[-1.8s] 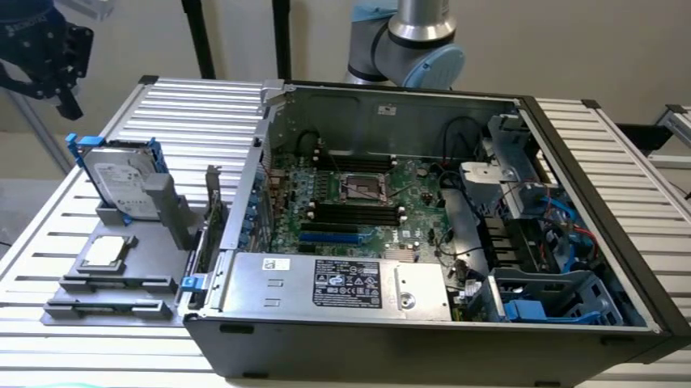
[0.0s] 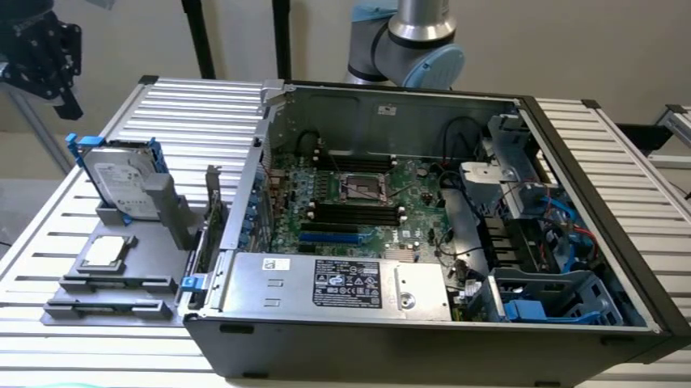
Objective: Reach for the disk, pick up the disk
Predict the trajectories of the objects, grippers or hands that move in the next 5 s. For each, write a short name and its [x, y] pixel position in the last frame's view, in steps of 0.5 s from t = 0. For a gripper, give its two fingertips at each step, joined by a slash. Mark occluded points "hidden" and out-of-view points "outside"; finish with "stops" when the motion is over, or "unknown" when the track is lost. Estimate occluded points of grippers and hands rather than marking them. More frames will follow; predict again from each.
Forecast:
gripper: [78, 122]/[78, 122] [80, 122]/[79, 122] [81, 121]/[79, 123] [85, 115]/[74, 129] [88, 111]/[71, 133] [92, 113]/[72, 139] [95, 118]/[76, 143] [99, 122]/[81, 148] [103, 127]/[86, 152] [105, 132]/[89, 157] [107, 137]/[92, 162]

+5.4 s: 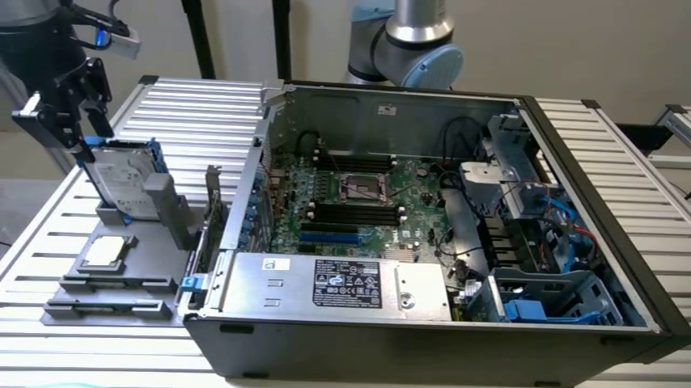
gripper: [109, 141]/[94, 166] [111, 146]/[96, 171] [112, 149]/[97, 174] [113, 150]/[98, 175] [113, 151]/[99, 176] [113, 153]/[100, 177] [112, 157]/[103, 174] [112, 157]/[103, 175] [110, 161]/[103, 174] stops

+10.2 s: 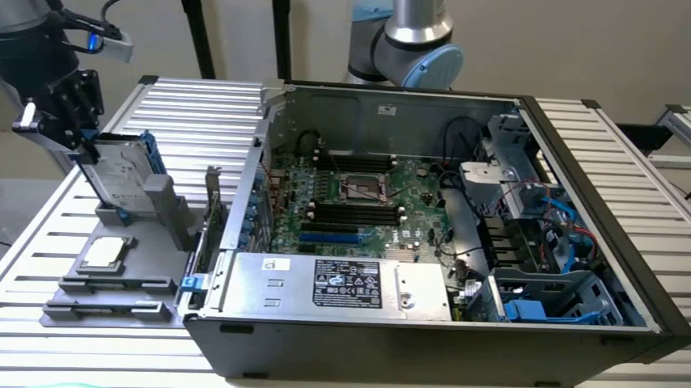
hard disk in blue caddy: [121, 172] [117, 163] [113, 154] [110, 145] [108, 134] [109, 119] [117, 106] [128, 93] [140, 81] [153, 69] [165, 57]
gripper: [103, 156]/[96, 168] [99, 149]/[92, 161] [94, 139]/[86, 151] [86, 126]/[78, 138] [80, 111]/[72, 122] [82, 96]/[73, 107] [91, 81]/[83, 93] [103, 66]/[95, 78] [117, 51]/[110, 62] [132, 36]/[125, 48] [150, 25]/[143, 37]

